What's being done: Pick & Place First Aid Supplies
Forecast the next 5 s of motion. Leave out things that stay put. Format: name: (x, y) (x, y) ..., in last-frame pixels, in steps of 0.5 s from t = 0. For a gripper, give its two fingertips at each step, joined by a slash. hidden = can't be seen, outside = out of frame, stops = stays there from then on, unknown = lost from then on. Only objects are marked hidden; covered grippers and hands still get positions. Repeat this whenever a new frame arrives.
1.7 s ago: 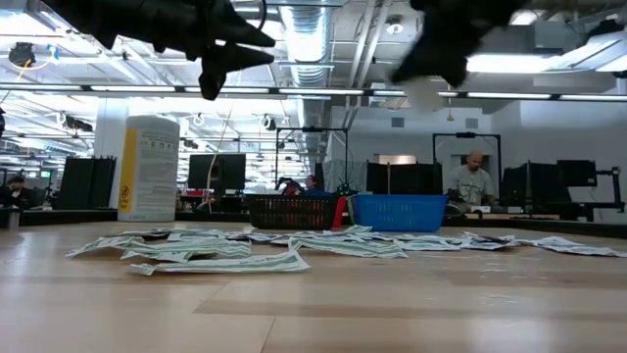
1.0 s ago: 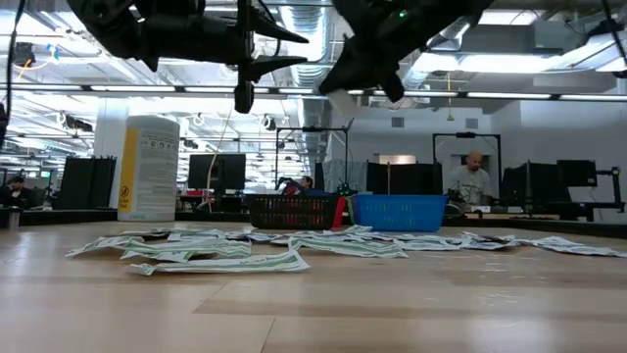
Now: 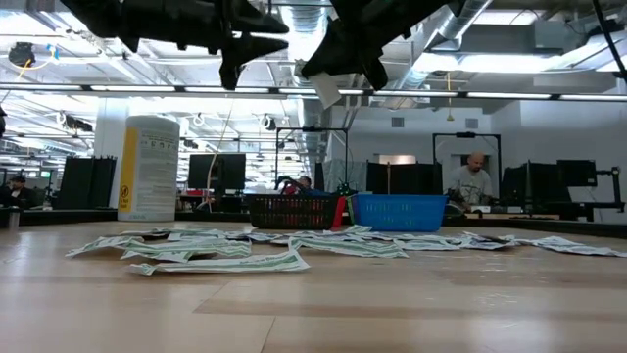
white and green bandage packet: (321, 85) (317, 78) (315, 75) (313, 74) (311, 74) (307, 74) (305, 90) (280, 127) hidden hidden hidden
robot's left gripper: (287, 46)/(288, 33) (294, 75)/(297, 61) (297, 65)/(299, 51) (298, 58)/(298, 57) (298, 59)/(298, 58) (298, 54)/(298, 53) (293, 77)/(293, 76) (274, 114)/(274, 113) (292, 138)/(292, 137) (295, 159)/(297, 157) (296, 146)/(300, 137)
robot's right gripper: (305, 75)/(305, 76) (300, 67)/(301, 67) (298, 63)/(299, 64) (297, 62)/(298, 62) (303, 71)/(309, 81) (320, 95)/(333, 100) (335, 95)/(343, 96) (333, 86)/(338, 87) (343, 101)/(348, 101) (360, 122)/(365, 121) (363, 129)/(367, 128)

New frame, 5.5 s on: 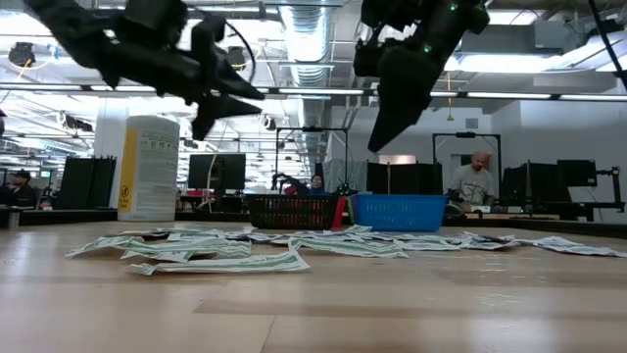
white and green bandage packet: (400, 236) (400, 236) (400, 236) (401, 232) (409, 164) (380, 117) (340, 78) (300, 40) (296, 41) (293, 54) (291, 67)
robot's left gripper: (260, 111)/(263, 99) (251, 89)/(253, 75) (251, 83)/(253, 69) (252, 81)/(253, 67) (253, 77)/(254, 62) (258, 58)/(260, 43) (264, 60)/(268, 44) (293, 71)/(304, 60) (291, 60)/(302, 49) (299, 52)/(300, 51) (300, 54)/(300, 53)
robot's right gripper: (372, 149)/(373, 150) (395, 212)/(394, 211) (405, 238)/(404, 235) (425, 257)/(424, 256) (402, 164)/(402, 164) (339, 54)/(339, 54) (331, 40)/(331, 40) (312, 37)/(312, 37) (309, 35)/(309, 35) (307, 32)/(307, 32) (304, 42)/(313, 50)

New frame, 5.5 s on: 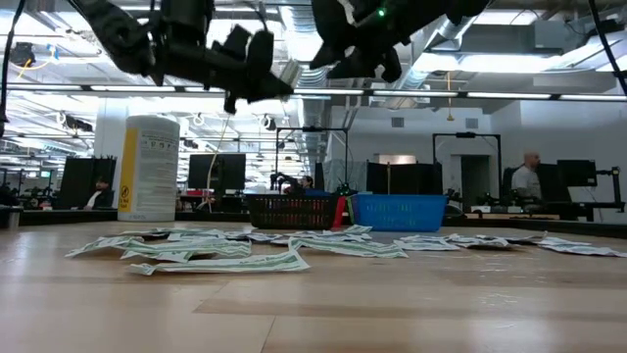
white and green bandage packet: (350, 248) (350, 248) (350, 248) (350, 248) (350, 248) (350, 248) (350, 248) (354, 246) (349, 209) (324, 121) (306, 67)
robot's left gripper: (292, 93)/(292, 93) (307, 132)/(307, 131) (301, 157)/(301, 157) (295, 158)/(300, 156) (293, 161)/(299, 156) (285, 119)/(288, 110) (264, 111)/(267, 96) (257, 98)/(260, 81) (256, 91)/(259, 73) (254, 80)/(257, 60) (269, 69)/(275, 47)
robot's right gripper: (312, 67)/(327, 76) (329, 109)/(335, 114) (342, 124)/(347, 127) (342, 124)/(346, 127) (344, 129)/(346, 131) (352, 139)/(351, 143) (375, 173)/(367, 179) (408, 255)/(399, 250) (422, 265)/(421, 264) (373, 162)/(373, 162) (329, 76)/(329, 76)

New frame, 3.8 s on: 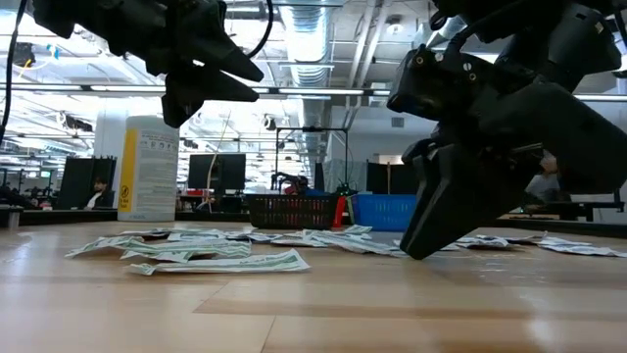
white and green bandage packet: (359, 244) (334, 156) (310, 69) (307, 71) (311, 80) (308, 86) (305, 94) (301, 103) (299, 108) hidden hidden
robot's left gripper: (257, 96)/(260, 79) (253, 83)/(256, 64) (262, 72)/(267, 50) (274, 61)/(280, 39) (277, 71)/(283, 50) (300, 93)/(306, 71) (309, 95)/(309, 94) (309, 100)/(309, 100) (285, 117)/(285, 117) (310, 126)/(310, 126) (315, 145)/(319, 142)
robot's right gripper: (422, 264)/(414, 259) (413, 245)/(413, 245) (338, 83)/(338, 83) (341, 94)/(341, 94) (339, 93)/(339, 93) (334, 101)/(334, 101) (330, 107)/(330, 107) (329, 132)/(334, 131) (342, 168)/(345, 165) (355, 174)/(356, 170) (365, 179)/(366, 174)

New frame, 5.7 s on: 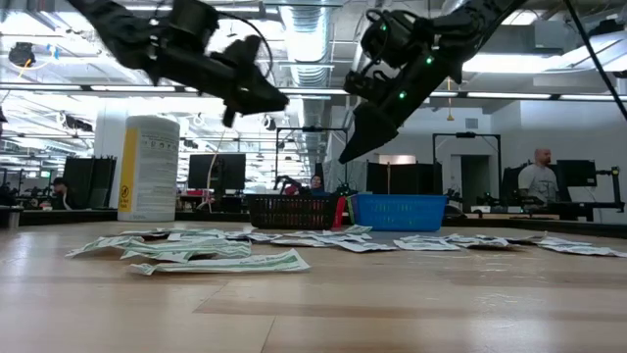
white and green bandage packet: (345, 231) (345, 231) (347, 229) (348, 215) (349, 200) (312, 65) (308, 24) (309, 14) (310, 13) (310, 29) (310, 50)
robot's left gripper: (285, 107)/(288, 102) (259, 102)/(261, 95) (260, 97)/(261, 90) (260, 96)/(261, 88) (260, 95)/(261, 86) (261, 94)/(263, 86) (268, 50)/(268, 41) (281, 26)/(279, 15) (305, 13)/(301, 3) (314, 10)/(311, 2) (313, 11)/(313, 11)
robot's right gripper: (341, 162)/(344, 160) (331, 194)/(332, 192) (333, 235)/(337, 231) (344, 261)/(345, 260) (336, 196)/(336, 196) (308, 52)/(308, 52) outside outside outside outside outside

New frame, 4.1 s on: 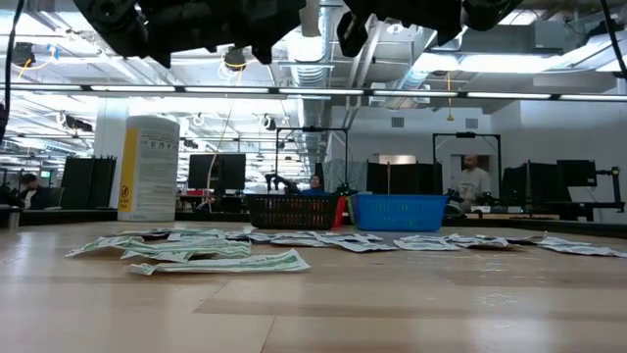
white and green bandage packet: (310, 13) (310, 33) (310, 54) (310, 75) (313, 104) (316, 133) hidden hidden hidden hidden hidden
robot's left gripper: (308, 13)/(304, 3) (314, 9)/(311, 3) (314, 16)/(313, 16) (314, 65)/(314, 65) (318, 113)/(318, 113) (318, 144)/(318, 144) (314, 146)/(316, 145) (313, 148)/(317, 144) (282, 109)/(284, 101) (233, 94)/(230, 80) (203, 78)/(196, 60)
robot's right gripper: outside outside outside (320, 35)/(318, 56) (339, 101)/(343, 111) (350, 114)/(353, 118) (361, 126)/(363, 131) (360, 128)/(362, 132) (348, 123)/(349, 124) (328, 59)/(325, 68) (295, 61)/(292, 80)

